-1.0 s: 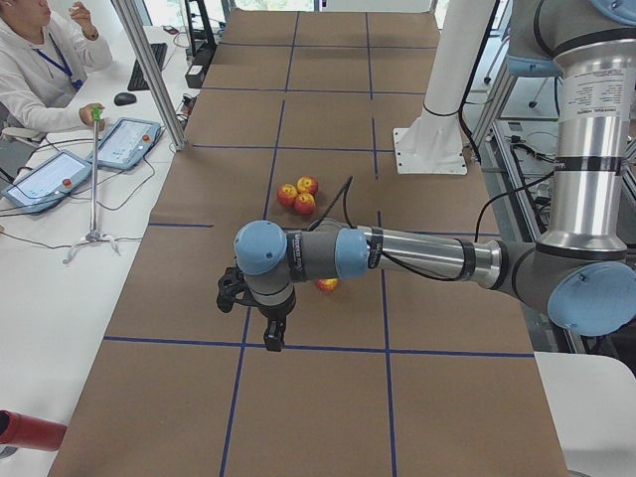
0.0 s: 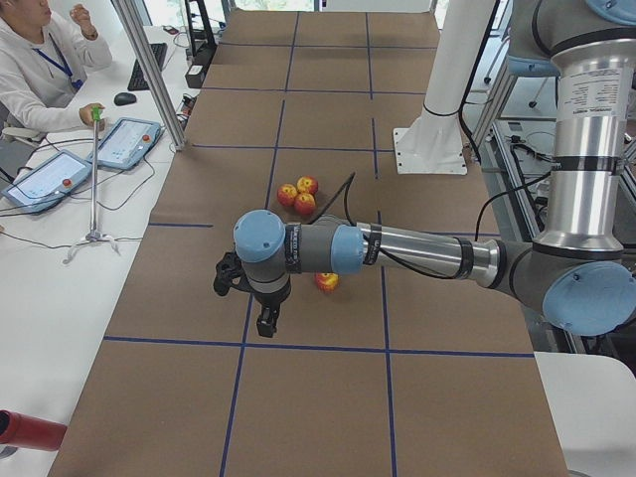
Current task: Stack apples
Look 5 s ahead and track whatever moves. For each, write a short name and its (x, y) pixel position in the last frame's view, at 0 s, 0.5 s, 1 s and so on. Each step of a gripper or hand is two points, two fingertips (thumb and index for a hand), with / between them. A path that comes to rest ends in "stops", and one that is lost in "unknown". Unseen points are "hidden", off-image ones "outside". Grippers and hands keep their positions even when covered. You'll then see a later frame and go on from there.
red-yellow apple: (327, 278) (327, 278) (327, 278) (327, 278) (328, 278) (329, 278) (330, 277) (326, 262) (322, 244) (305, 193) (305, 181)
robot gripper: (265, 336)/(270, 330) (285, 314)/(289, 305) (305, 293)/(308, 279) (317, 284)/(319, 269) (321, 288)/(323, 271) (325, 290)/(326, 272) (328, 291)/(329, 273) (325, 274)/(326, 258) (322, 256)/(323, 240) (305, 204)/(306, 190) (305, 191)/(306, 177)
human hand (person's own left, free) on the left: (72, 13)/(75, 6) (71, 10)/(74, 4) (70, 6)/(72, 2) (75, 22)/(80, 20) (86, 55)/(95, 57) (82, 58)/(91, 62) (77, 58)/(83, 62) (68, 46)/(70, 45) (60, 35)/(57, 29) stops
human hand (person's own right, with reacher tool) on the right: (102, 107)/(103, 120) (100, 105)/(102, 117) (98, 103)/(101, 114) (94, 100)/(97, 109) (89, 96)/(90, 103) stops

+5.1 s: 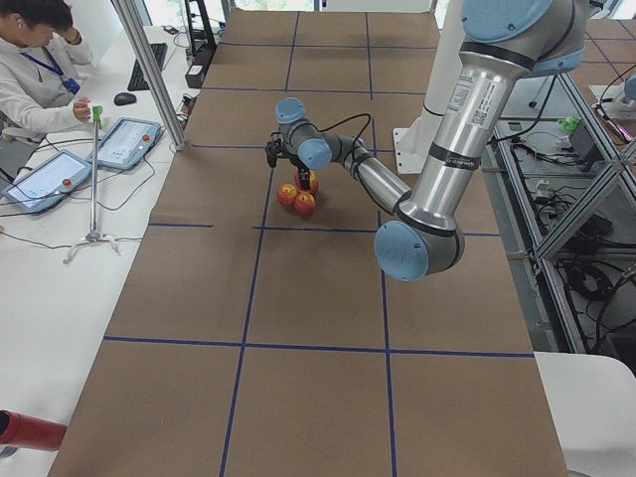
robot gripper: (305, 189)/(306, 176) (302, 191)/(303, 178) (302, 192)/(303, 178) (302, 193)/(303, 178) (297, 188)/(298, 173) (291, 179)/(292, 166) (277, 225)/(282, 210) (281, 276)/(287, 259) (285, 327)/(293, 307) (289, 366)/(297, 345) (289, 363)/(296, 342)
human hand (person's own left, free) on the left: (63, 33)/(59, 29) (63, 33)/(60, 26) (61, 30)/(63, 19) (60, 27)/(65, 12) (59, 28)/(63, 14) (57, 30)/(59, 20) (61, 31)/(62, 23) (62, 29)/(63, 21) (62, 28)/(63, 19) (62, 27)/(62, 19) (63, 26)/(62, 26)

